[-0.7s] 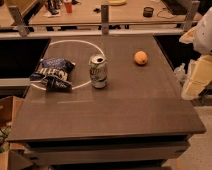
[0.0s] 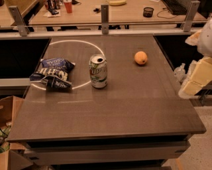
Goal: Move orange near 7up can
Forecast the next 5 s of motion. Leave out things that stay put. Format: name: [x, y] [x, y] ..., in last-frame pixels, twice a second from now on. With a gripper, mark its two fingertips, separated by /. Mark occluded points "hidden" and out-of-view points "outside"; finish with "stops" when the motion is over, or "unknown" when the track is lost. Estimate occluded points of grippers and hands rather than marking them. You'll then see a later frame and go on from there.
robot gripper: [182, 95]/[186, 41] [188, 97]/[199, 49] [193, 99]/[211, 57] [191, 98]/[211, 58] [189, 97]/[211, 60] [182, 94]/[210, 61] [168, 89]/[201, 60] [161, 81]/[194, 59] [153, 76]/[185, 55] [145, 72]/[174, 52] [139, 70]/[165, 49]

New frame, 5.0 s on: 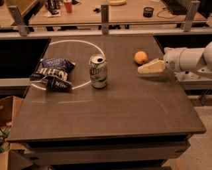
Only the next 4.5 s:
orange: [141, 58] [141, 58] [141, 58] [141, 58] [142, 57] [142, 57] [142, 58] [132, 61] [122, 64] [115, 66]
robot gripper: [139, 70]/[165, 49] [134, 68]/[159, 48] [130, 66]/[152, 47] [129, 63]/[146, 48] [132, 57]/[139, 49] [132, 57]/[138, 50] [133, 57]/[138, 50] [123, 60]/[128, 53] [113, 63]/[117, 56] [107, 65]/[110, 58]

